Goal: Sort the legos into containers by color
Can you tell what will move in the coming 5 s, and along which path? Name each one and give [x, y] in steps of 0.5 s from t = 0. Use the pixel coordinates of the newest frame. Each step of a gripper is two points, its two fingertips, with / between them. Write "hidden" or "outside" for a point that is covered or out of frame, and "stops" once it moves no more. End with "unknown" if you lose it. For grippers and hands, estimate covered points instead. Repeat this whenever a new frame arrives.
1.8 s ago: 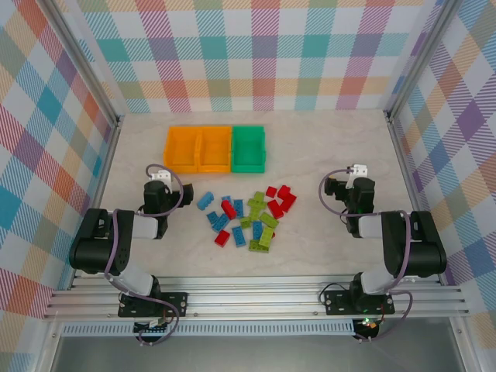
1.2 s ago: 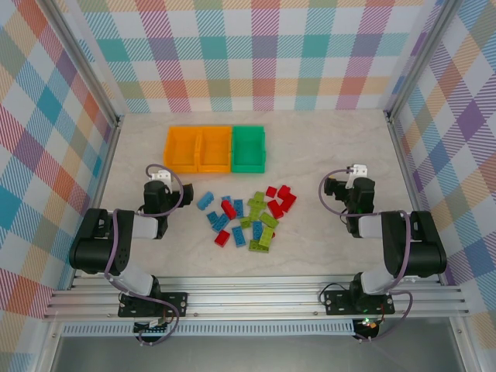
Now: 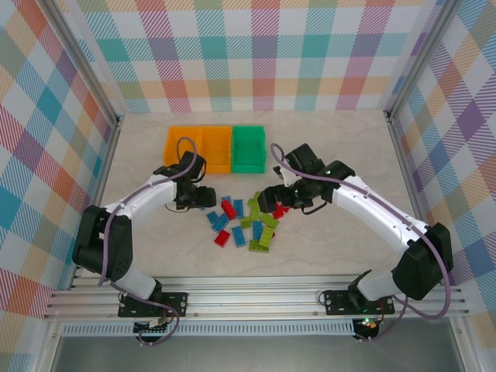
long blue lego brick: [205, 201] [199, 185] [192, 170] [186, 154] stops
long red lego brick: [229, 209] [229, 209] [229, 209] [229, 209] [229, 209] [229, 209] [229, 210] hidden hidden hidden [244, 142]
robot's left gripper: [190, 204]/[210, 203] [199, 199]/[208, 199] [186, 173]/[191, 173] [176, 146]/[186, 144] [164, 139]/[185, 133] [173, 175]/[197, 197] [191, 202]/[205, 232] [193, 190]/[210, 216] [183, 175]/[207, 191] [178, 187]/[202, 178] [212, 210]/[228, 202]
robot's right gripper: [262, 207]/[287, 204] [260, 210]/[284, 206] [255, 206]/[280, 203] [257, 204]/[282, 201] [248, 207]/[272, 202] [223, 213]/[238, 207] [227, 210]/[232, 208] [249, 164]/[254, 163] [249, 140]/[258, 139] [259, 151]/[270, 149] [264, 219]/[280, 214]

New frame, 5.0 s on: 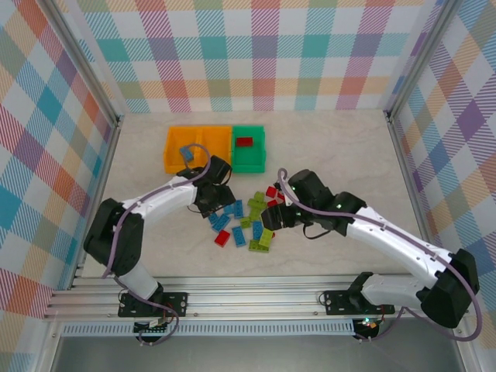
long blue lego brick: [227, 205] [227, 205] [224, 202] [199, 168] [181, 152] [180, 156] stops
long green lego brick: [266, 236] [266, 236] [266, 236] [266, 236] [266, 236] [266, 236] [266, 236] [268, 235] hidden hidden [213, 181]
robot's left gripper: [212, 210]/[228, 202] [220, 199]/[233, 193] [221, 205]/[229, 202] [193, 153]/[199, 150] [173, 148]/[183, 144] [167, 140]/[180, 133] [207, 187]/[228, 207] [205, 212]/[214, 242] [197, 202]/[211, 232] [189, 197]/[207, 225] [192, 198]/[209, 226]
robot's right gripper: [264, 219]/[280, 214] [266, 219]/[284, 214] [262, 214]/[281, 209] [260, 210]/[281, 206] [263, 206]/[284, 202] [266, 208]/[290, 207] [258, 233]/[280, 236] [263, 237]/[272, 238] [240, 179]/[249, 180] [226, 155]/[235, 155] [212, 146]/[227, 145]

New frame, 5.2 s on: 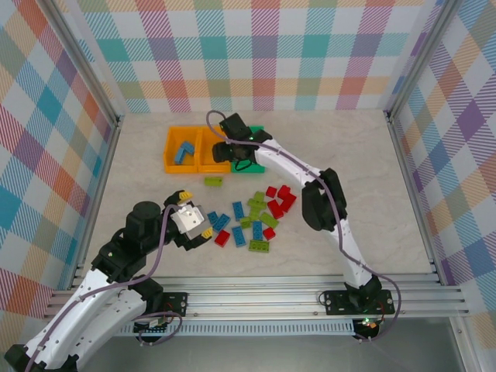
long green lego brick: [213, 181] [215, 198] [215, 205] hidden hidden hidden hidden [215, 153] stops
short blue lego brick: [213, 219] [213, 219] [212, 219] [212, 219] [212, 219] [212, 219] [212, 219] [212, 219] [212, 219] hidden [185, 152]
robot's left gripper: [193, 198]/[210, 226] [179, 178]/[208, 183] [202, 204]/[223, 202] [212, 197]/[218, 196] [214, 135]/[220, 135] [212, 141]/[223, 140] [193, 186]/[205, 180] [201, 219]/[216, 211] [207, 218]/[214, 215] [173, 153]/[179, 149] [175, 150]/[186, 143]
robot's right gripper: [218, 155]/[233, 152] [248, 175]/[267, 170] [262, 206]/[281, 202] [260, 208]/[280, 207] [259, 204]/[279, 204] [261, 205]/[281, 206] [258, 209]/[279, 209] [257, 211]/[278, 211] [258, 209]/[280, 209] [258, 209]/[280, 209] [264, 205]/[287, 207]

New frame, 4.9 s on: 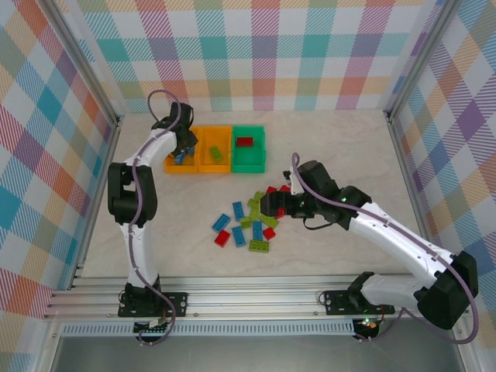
long red lego brick: hidden hidden [288, 202] [287, 198] [274, 179] [257, 151] [255, 146] [253, 153] stops
short red lego brick: [284, 192] [284, 192] hidden hidden [284, 192] [284, 192] [284, 192] [284, 192] [284, 191] hidden [291, 176]
robot's left gripper: [177, 148]/[186, 142] [173, 153]/[187, 144] [194, 188]/[216, 199] [199, 202]/[216, 229] [189, 192]/[211, 216] [188, 191]/[211, 215] [189, 192]/[211, 215] [199, 197]/[217, 224] [213, 213]/[221, 245] stops
robot's right gripper: [262, 207]/[284, 208] [277, 206]/[300, 210] [281, 197]/[300, 203] [287, 203]/[295, 206] [265, 163]/[271, 164] [253, 151]/[260, 152] [248, 144]/[261, 144] [278, 172]/[296, 175] [278, 189]/[293, 194] [281, 190]/[298, 195] [281, 166]/[302, 166]

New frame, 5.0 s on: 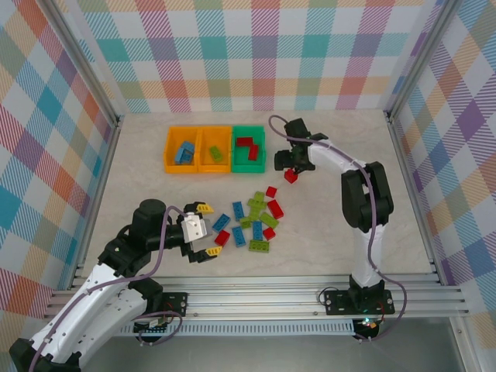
short red lego brick: [291, 176] [289, 205] [288, 215] [288, 215] [288, 215] hidden [253, 159] stops
robot's left gripper: [214, 214]/[221, 246] [214, 215]/[221, 247] [214, 214]/[221, 247] [215, 215]/[221, 247] [215, 215]/[221, 247] [212, 209]/[221, 241] [211, 205]/[223, 235] [193, 181]/[217, 187] [208, 214]/[227, 216] [217, 221]/[229, 223] [208, 184]/[216, 184]
robot's right gripper: [281, 166]/[302, 165] [286, 175]/[295, 174] [281, 198]/[303, 197] [281, 223]/[299, 219] [285, 213]/[292, 212] [255, 154]/[261, 154] [250, 140]/[263, 140] [259, 163]/[274, 161] [261, 214]/[277, 215] [264, 213]/[282, 216] [267, 206]/[286, 209]

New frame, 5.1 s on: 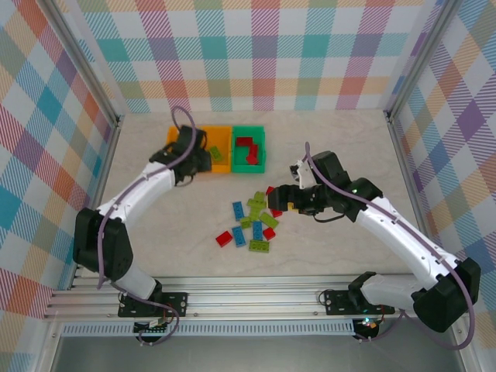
long blue lego brick: [238, 211] [238, 211] [238, 211] [238, 211] [238, 211] [236, 212] hidden [189, 144] hidden [191, 141] [191, 141]
long red lego brick: [274, 207] [274, 207] [274, 207] [274, 207] [274, 207] [274, 207] [274, 207] [274, 207] [274, 207] [274, 203] [272, 195]
robot's left gripper: [196, 162]/[205, 161] [176, 140]/[192, 136] [197, 161]/[213, 154] [223, 205]/[239, 200] [232, 209]/[244, 207] [225, 195]/[233, 195] [180, 132]/[187, 129] [177, 145]/[188, 139] [191, 166]/[206, 170] [206, 216]/[215, 241] [208, 213]/[217, 241]
robot's right gripper: [268, 204]/[287, 207] [272, 204]/[291, 207] [270, 204]/[291, 209] [270, 206]/[293, 211] [273, 207]/[296, 211] [272, 205]/[295, 209] [271, 205]/[295, 209] [272, 205]/[297, 209] [259, 211]/[280, 210] [268, 209]/[284, 206] [271, 202]/[278, 201]

